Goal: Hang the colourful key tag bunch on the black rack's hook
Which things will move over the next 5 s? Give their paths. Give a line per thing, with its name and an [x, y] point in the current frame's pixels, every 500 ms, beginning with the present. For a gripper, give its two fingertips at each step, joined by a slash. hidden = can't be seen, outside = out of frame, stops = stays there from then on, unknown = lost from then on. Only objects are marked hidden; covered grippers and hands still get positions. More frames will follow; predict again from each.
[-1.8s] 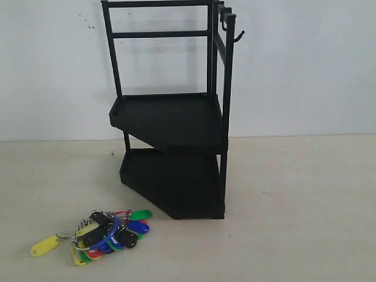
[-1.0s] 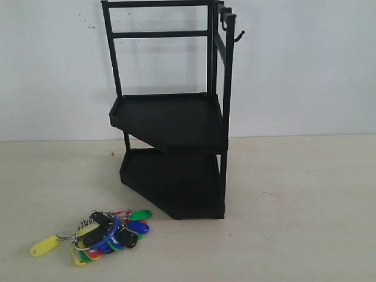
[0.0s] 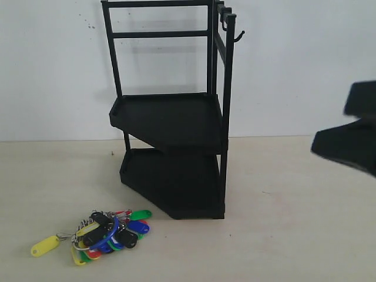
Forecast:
colourful key tag bunch: [101, 236] [101, 236] [101, 236] [101, 236] [101, 236] [101, 236] [101, 236] [101, 237] [93, 241] [81, 247] [73, 251]
robot's right gripper: [316, 143]/[317, 143] [218, 261]/[218, 261] [151, 248]/[151, 248] [99, 248]/[115, 247] [93, 237]/[111, 239] [92, 235]/[118, 238] [97, 234]/[124, 239] [87, 229]/[114, 235] [93, 235]/[105, 237] [91, 237]/[94, 237] [76, 225]/[79, 225]

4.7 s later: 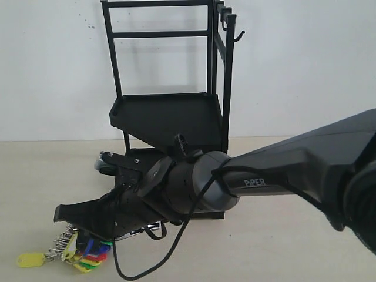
colourful key tag bunch: [76, 249] [71, 252] [66, 255] [66, 257] [71, 260] [101, 216] [132, 169] [202, 117] [280, 63] [293, 49] [277, 66]
robot's right gripper: [86, 230]/[89, 230] [59, 219]/[62, 218] [54, 202]/[58, 201] [64, 209]/[68, 206] [68, 213]/[72, 211] [79, 204]/[82, 201] [135, 102]/[139, 100] [267, 32]/[271, 29] outside outside [278, 25]/[281, 24]

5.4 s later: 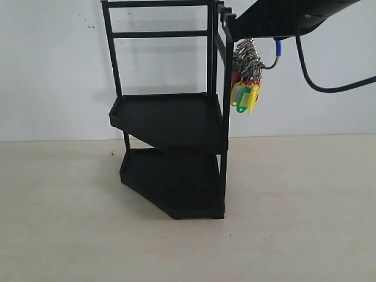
colourful key tag bunch: [250, 72] [237, 79] [231, 79] [229, 86] [228, 90] [228, 93] [228, 96] stops
robot's right gripper: [267, 27]/[270, 26] [254, 36]/[256, 35] [249, 37]/[252, 36] [234, 37]/[262, 29] [257, 22]/[288, 12] [308, 30]/[344, 19] [373, 66]/outside [353, 204]/[354, 204] [373, 167]/[375, 168] outside outside

